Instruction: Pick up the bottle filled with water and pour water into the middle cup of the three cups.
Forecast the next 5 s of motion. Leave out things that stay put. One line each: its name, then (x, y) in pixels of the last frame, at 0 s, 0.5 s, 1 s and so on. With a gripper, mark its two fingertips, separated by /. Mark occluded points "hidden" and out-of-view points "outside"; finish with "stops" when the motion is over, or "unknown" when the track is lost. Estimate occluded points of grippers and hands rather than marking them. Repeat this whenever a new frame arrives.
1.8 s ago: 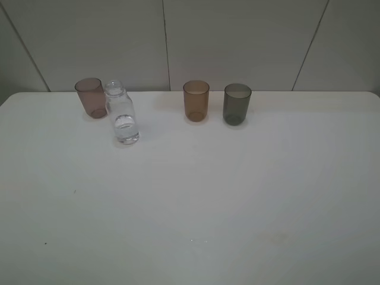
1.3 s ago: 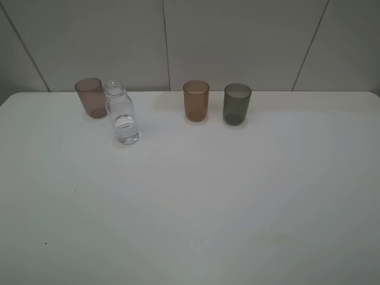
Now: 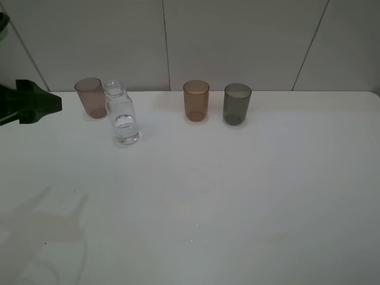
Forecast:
clear plastic bottle: (122, 113) (122, 113) (122, 113) (122, 113) (123, 113) (125, 112) (129, 111) (128, 107) (129, 99) (139, 86) (146, 75)
black robot gripper: (61, 103)/(12, 96) (96, 115)/(55, 110) (116, 125)/(79, 121) (133, 116)/(100, 113) (142, 114)/(111, 111) (147, 113)/(118, 110) (146, 112)/(120, 110) (145, 110)/(120, 107) (145, 105)/(122, 97) (152, 95)/(133, 79) (154, 83)/(139, 65)

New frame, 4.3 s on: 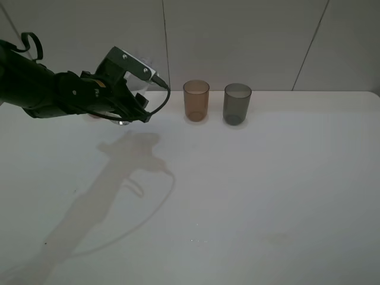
clear plastic bottle: (132, 91) (149, 78) (142, 71) (139, 72) (147, 79) (156, 75) (159, 66) (160, 63) stops
black robot gripper: (147, 102)/(126, 86) (157, 86)/(141, 68) (148, 79)/(137, 60) (145, 82)/(138, 61) (152, 89)/(149, 67) (160, 86)/(158, 64) (161, 78)/(162, 56) (160, 76)/(163, 53) stops

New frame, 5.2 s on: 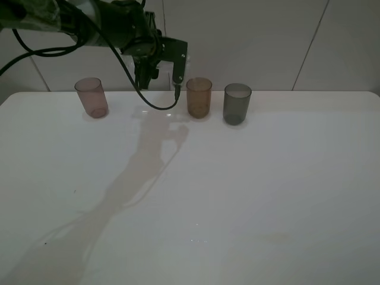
clear plastic bottle: (158, 61) (158, 59) (158, 58) (158, 56) (159, 54) (161, 51) (166, 49) (166, 48) stops
black robot gripper: (157, 74)/(161, 50) (156, 73)/(162, 49) (155, 71)/(163, 47) (156, 70)/(164, 46) (156, 67)/(165, 44) (157, 64)/(167, 41) (160, 63)/(172, 39) (159, 62)/(173, 38) stops

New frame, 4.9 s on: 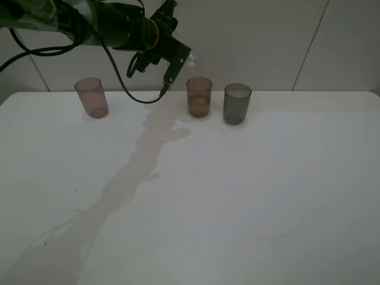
clear plastic bottle: (166, 48) (166, 42) (163, 64) (159, 85) (150, 98) (140, 111) (131, 124) (129, 124) (127, 125) (125, 126) (124, 127)
black robot gripper: (158, 61)/(173, 37) (162, 57)/(168, 32) (169, 79)/(161, 57) (175, 100)/(154, 82) (167, 110)/(144, 95) (160, 120)/(134, 108) (152, 130)/(123, 121) (152, 123)/(121, 116) (149, 105)/(116, 99) (135, 65)/(100, 58) (86, 51)/(57, 44)

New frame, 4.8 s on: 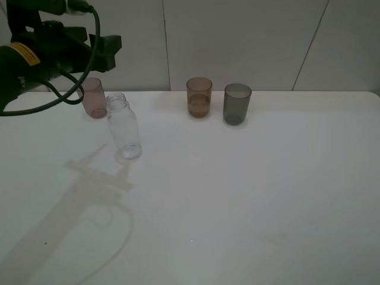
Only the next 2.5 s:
black robot gripper: (121, 41)/(85, 33) (48, 62)/(26, 55) outside outside outside outside

